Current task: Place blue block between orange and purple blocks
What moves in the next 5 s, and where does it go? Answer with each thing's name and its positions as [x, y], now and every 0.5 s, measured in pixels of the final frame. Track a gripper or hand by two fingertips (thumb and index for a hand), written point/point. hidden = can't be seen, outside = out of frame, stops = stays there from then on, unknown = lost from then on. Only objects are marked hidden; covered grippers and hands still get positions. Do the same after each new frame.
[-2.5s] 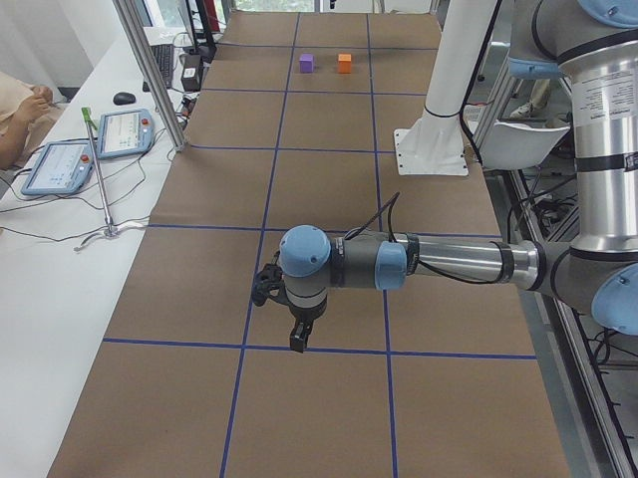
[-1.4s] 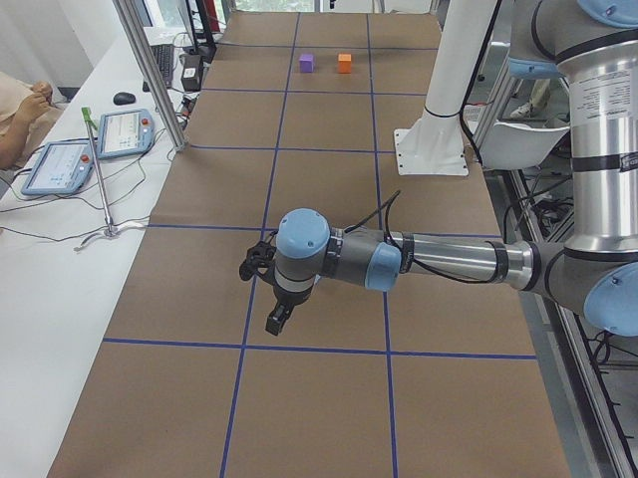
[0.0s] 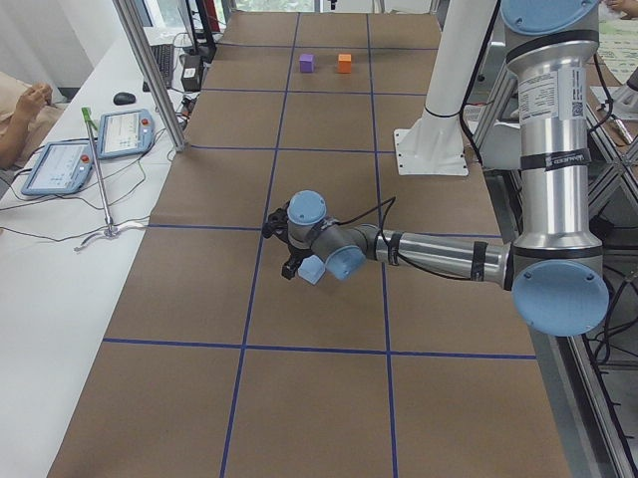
light blue block: [312, 270] [312, 270] [312, 270] [310, 243] [308, 214] [307, 184] [307, 165] [309, 150] [309, 144] stops
robot's left gripper: [291, 276]/[308, 253] [300, 275]/[315, 255] [305, 278]/[319, 259] [308, 278]/[317, 265] [300, 249]/[309, 237] [301, 198]/[306, 187] [311, 157]/[313, 148] [310, 150]/[311, 141] [305, 147]/[308, 133] [275, 156]/[284, 139] [229, 215]/[248, 197]
robot's right gripper: [333, 15]/[330, 6] [333, 15]/[330, 6] [334, 15]/[330, 6] [334, 16]/[331, 7] [334, 16]/[331, 7] [334, 16]/[331, 7] [334, 16]/[331, 8] [334, 16]/[331, 8] [326, 13]/[322, 4] [319, 13]/[314, 4] [302, 24]/[300, 17]

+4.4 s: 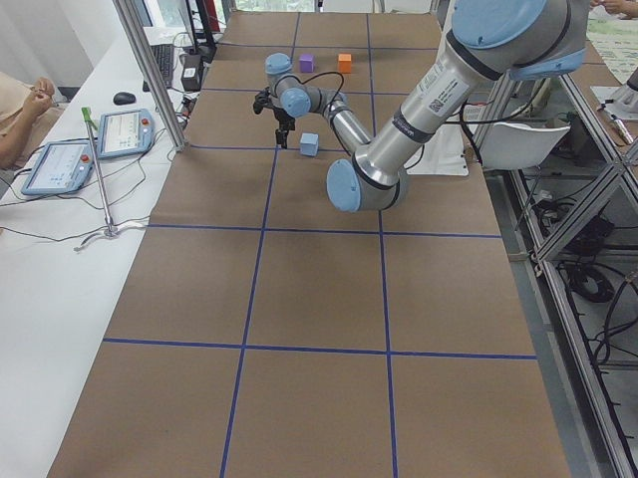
light blue block: [309, 144] [309, 144] [309, 144] [309, 144] [309, 144] [309, 144] [309, 144] [309, 144] [309, 144] [309, 117] [308, 88]
robot's left gripper: [284, 150]/[292, 134] [238, 198]/[256, 180] [213, 276]/[235, 253] [242, 339]/[260, 307] [261, 345]/[277, 311] [261, 342]/[278, 309] [261, 342]/[278, 309] [263, 344]/[280, 310] [264, 344]/[280, 311] [265, 346]/[281, 312] [268, 350]/[281, 315]
robot's right gripper: [320, 12]/[315, 3] [306, 18]/[303, 11] [298, 62]/[297, 54] [308, 102]/[310, 90] [308, 131]/[310, 117] [308, 143]/[311, 129] [307, 149]/[310, 135] [308, 154]/[311, 140] [309, 154]/[311, 144] [301, 141]/[303, 133] [293, 90]/[293, 83]

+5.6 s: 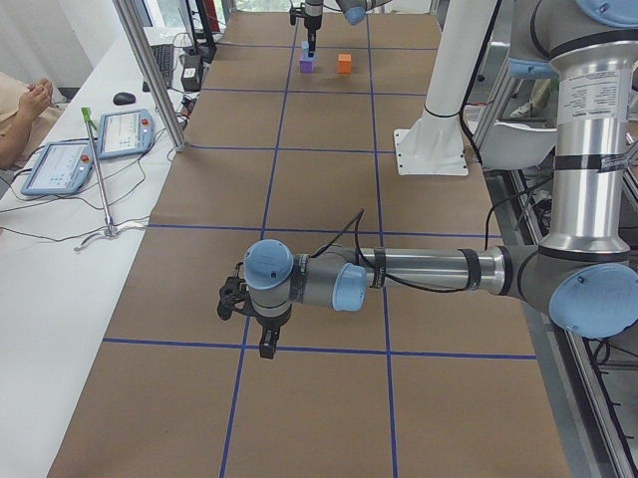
light blue block: [308, 52] [315, 51] [322, 52] [324, 59] stops
human hand on the left: [42, 86]/[50, 86] [42, 85]/[50, 86] [43, 88]/[51, 91] [45, 98]/[53, 104] outside outside outside outside outside outside outside
robot's left gripper: [271, 350]/[279, 315] [270, 349]/[279, 314] [269, 348]/[278, 313] [269, 348]/[278, 313] [268, 348]/[278, 313] [268, 348]/[278, 312] [269, 348]/[278, 313] [270, 350]/[280, 314] [275, 355]/[285, 319] [278, 354]/[288, 318] [281, 359]/[290, 323]
robot's right gripper: [310, 61]/[310, 54] [322, 56]/[322, 50] [322, 61]/[323, 56] [326, 69]/[326, 64] [326, 73]/[327, 67] [325, 73]/[326, 64] [322, 61]/[322, 52] [320, 33]/[317, 24] [324, 15]/[320, 6] stops

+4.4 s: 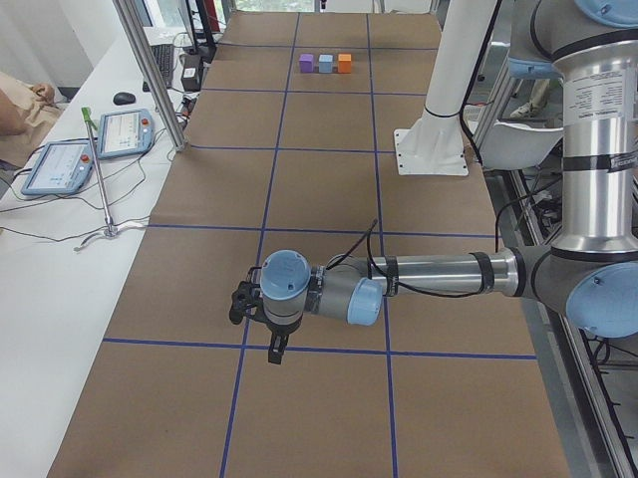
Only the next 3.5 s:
human hand on the left: outside outside outside outside outside outside [29, 91]/[27, 82] [40, 92]/[44, 91]
robot's left gripper: [278, 355]/[287, 319] [279, 356]/[289, 321] [290, 366]/[299, 329] stops

